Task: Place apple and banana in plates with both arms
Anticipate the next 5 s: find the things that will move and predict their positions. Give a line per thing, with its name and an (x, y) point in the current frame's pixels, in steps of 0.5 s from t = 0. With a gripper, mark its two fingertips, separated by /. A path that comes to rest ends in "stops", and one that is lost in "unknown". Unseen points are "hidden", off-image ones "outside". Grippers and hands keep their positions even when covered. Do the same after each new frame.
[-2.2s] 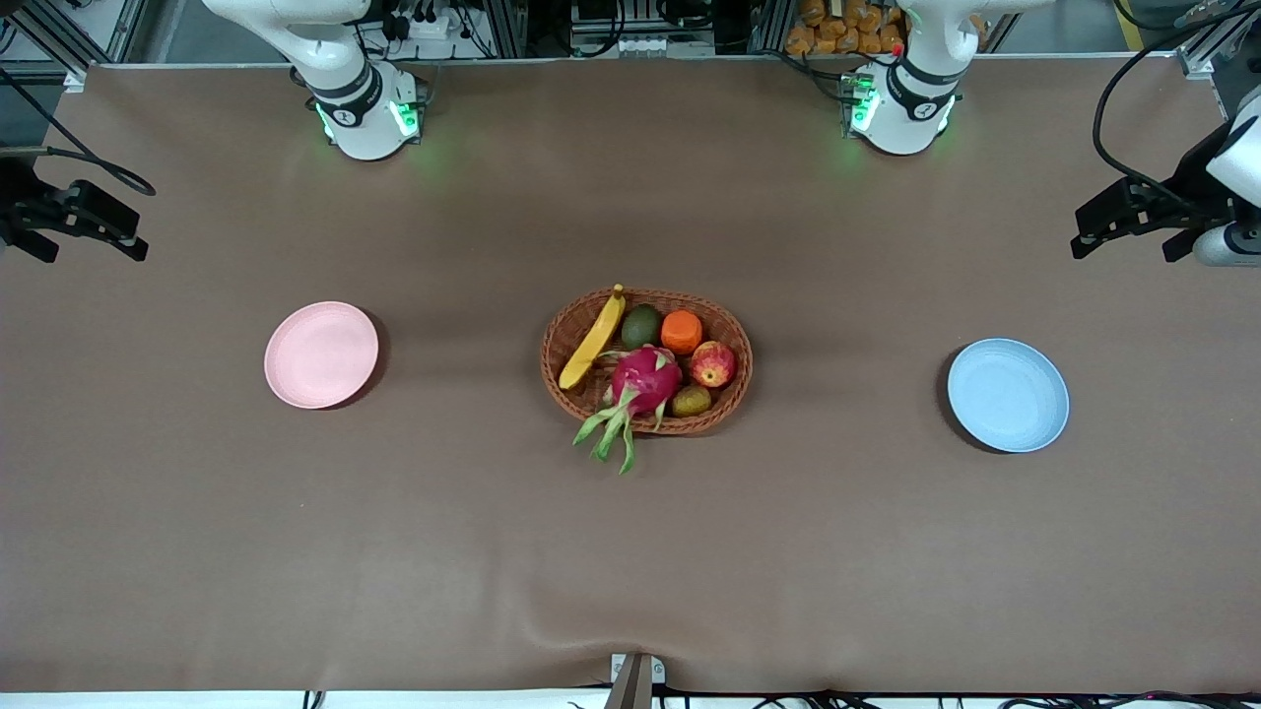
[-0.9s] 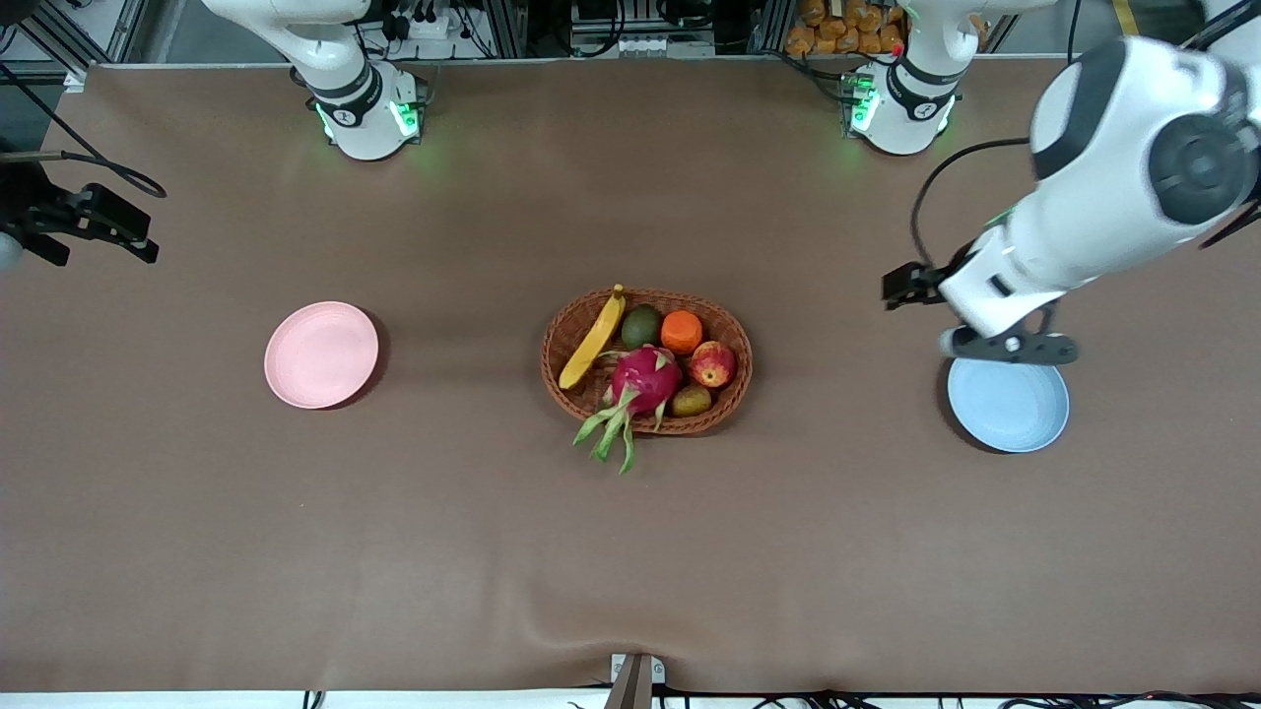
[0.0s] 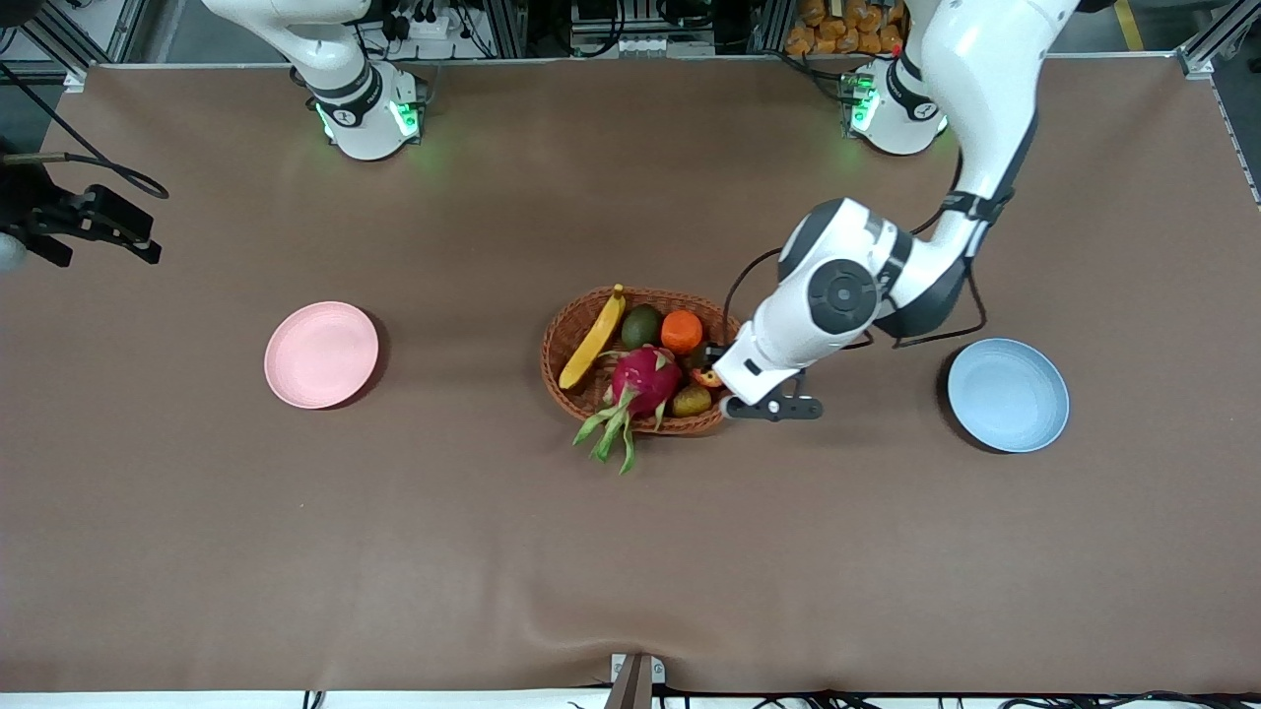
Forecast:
red apple: (713, 364) hidden (713, 364) (713, 364) (713, 364) hidden (725, 362) (813, 379) (917, 398) (1013, 415) (1018, 406)
robot's left gripper: (706, 368)/(763, 369) (688, 374)/(741, 373) (674, 365)/(727, 364) (677, 365)/(730, 366) (678, 363)/(731, 364) (689, 363)/(733, 363) (695, 358)/(737, 357) (751, 382)/(798, 379) (922, 411)/(971, 415) (991, 404)/(1039, 409) (1007, 391)/(1056, 397)
robot's right gripper: (72, 259)/(154, 256) (82, 267)/(162, 264) (84, 269)/(163, 266) (83, 269)/(163, 266) (83, 268)/(162, 266) (83, 268)/(163, 266) (84, 269)/(164, 266) (123, 264)/(202, 256) (198, 277)/(273, 262) (356, 289)/(423, 283) (497, 279)/(557, 286)

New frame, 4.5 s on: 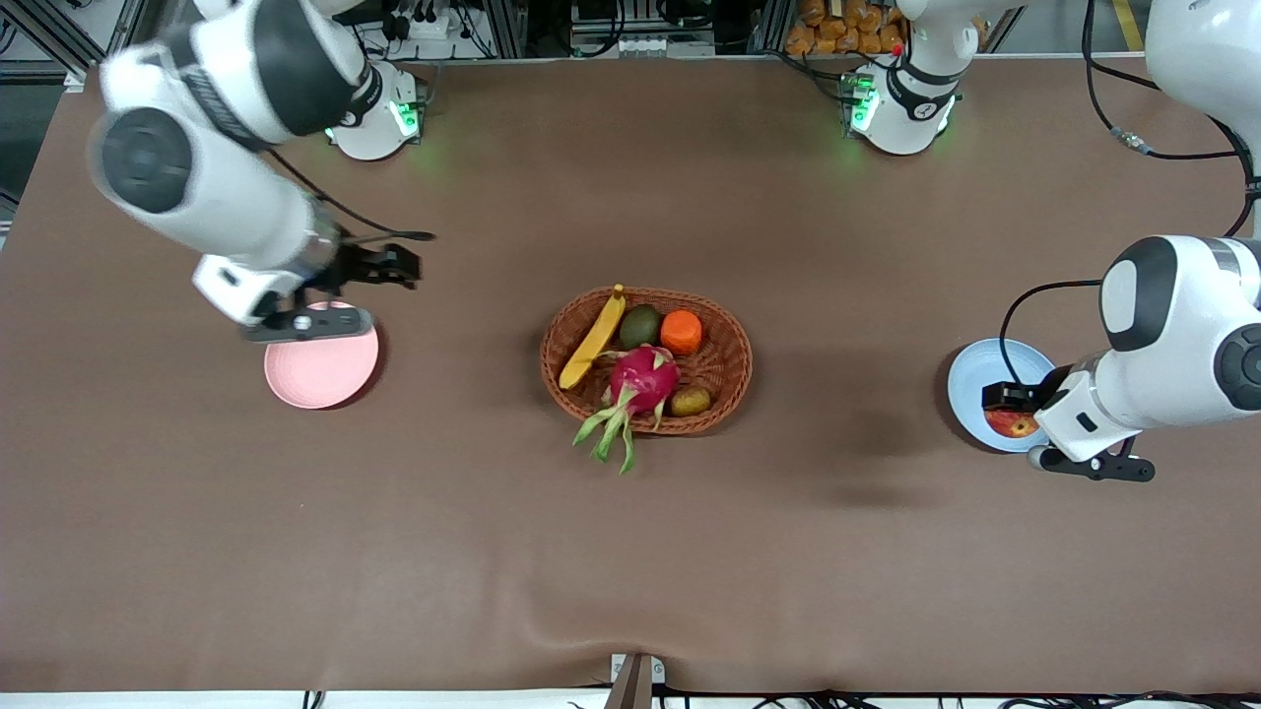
yellow banana: (595, 339) (595, 339) (595, 339) (595, 339) (595, 339) (595, 339) (595, 336) (595, 333) (518, 315) (373, 310) (294, 320)
robot's left gripper: (989, 405)/(1038, 410) (1006, 392)/(1055, 397) (1005, 388)/(1051, 393) (1006, 389)/(1051, 396) (1003, 386)/(1046, 394) (992, 384)/(1047, 394) (991, 386)/(1046, 397) (1010, 398)/(1071, 411) (1008, 409)/(1075, 425) (989, 394)/(1058, 411) (1001, 353)/(1077, 366)
robot's right gripper: (342, 288)/(410, 282) (485, 281)/(546, 287) (576, 281)/(617, 293) (599, 285)/(630, 296) (607, 288)/(631, 297) (610, 292)/(624, 297) (613, 293)/(621, 296) (616, 281)/(624, 284) (560, 252)/(570, 257) (380, 234)/(391, 239) (263, 249)/(274, 251)

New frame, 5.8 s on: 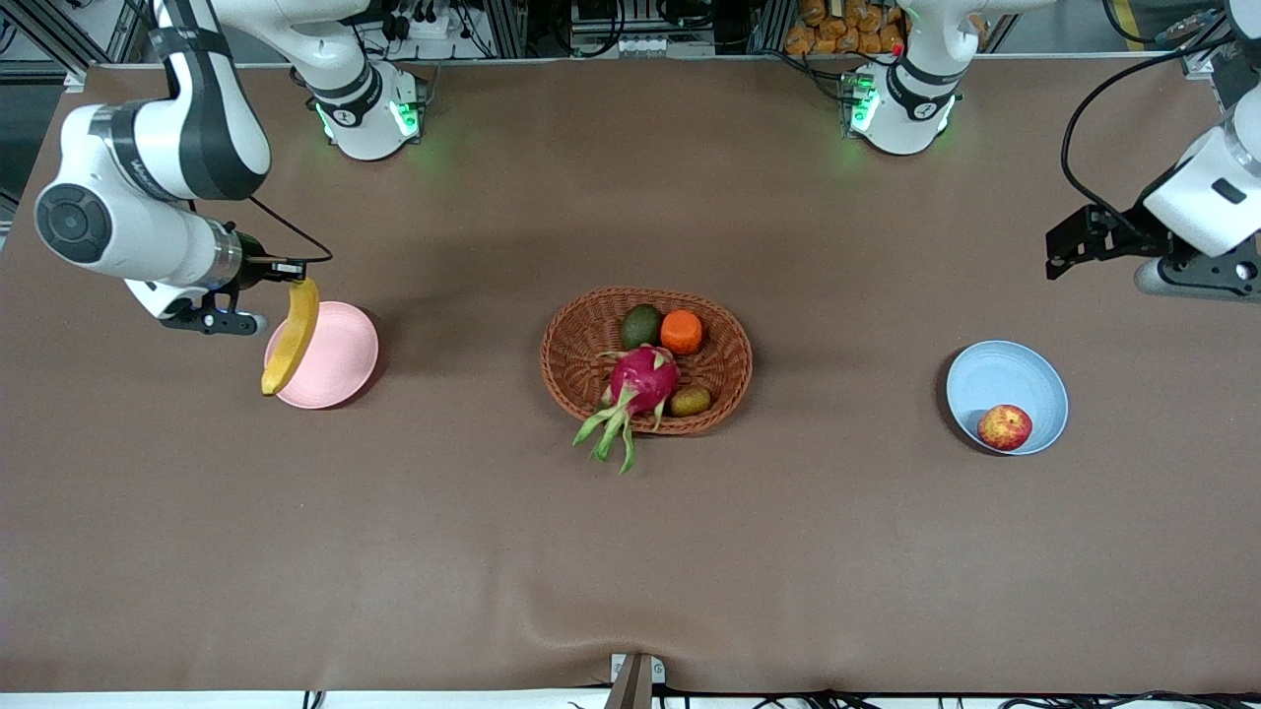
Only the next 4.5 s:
yellow banana: (294, 335) (302, 342) (310, 346) (316, 346) (320, 341) stops
robot's left gripper: (1051, 274)/(1136, 281) (1067, 262)/(1152, 267) (1075, 259)/(1161, 263) (1075, 254)/(1160, 256) stops
robot's right gripper: (288, 274)/(297, 275) (290, 286)/(299, 286) (301, 291)/(309, 291) (305, 291)/(314, 291) (303, 289)/(324, 290) (252, 283)/(307, 284) (164, 283)/(233, 282) (96, 288)/(175, 287) (60, 285)/(142, 287) (61, 281)/(144, 279)

